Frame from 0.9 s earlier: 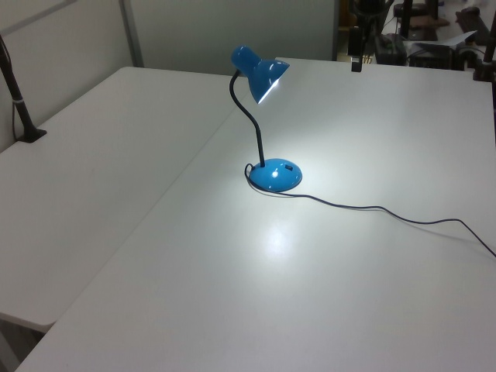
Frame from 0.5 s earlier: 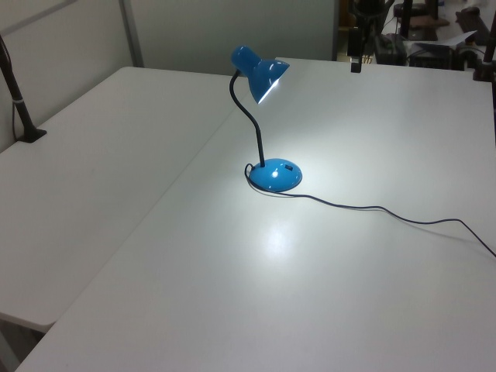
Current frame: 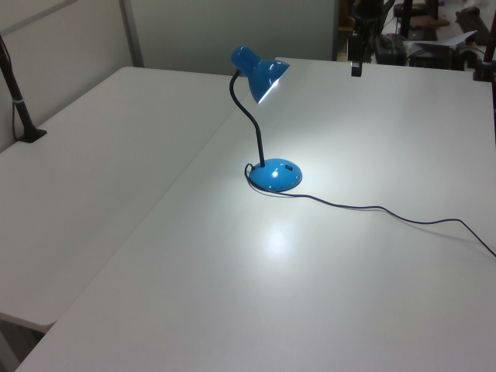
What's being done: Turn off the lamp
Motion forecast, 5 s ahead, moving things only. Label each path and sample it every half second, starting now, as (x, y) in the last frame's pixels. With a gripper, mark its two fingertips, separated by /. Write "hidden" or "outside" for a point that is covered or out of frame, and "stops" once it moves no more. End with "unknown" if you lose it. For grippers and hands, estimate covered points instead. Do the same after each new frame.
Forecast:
gripper: (366, 61)/(357, 75) (361, 75)/(360, 75) (346, 92)/(346, 93) (320, 130)/(320, 130) (304, 155)/(304, 155) (294, 162)/(294, 163) (292, 166)/(292, 166) (295, 168)/(295, 169) (322, 157)/(322, 158) (348, 109)/(348, 110) (362, 67)/(356, 80)

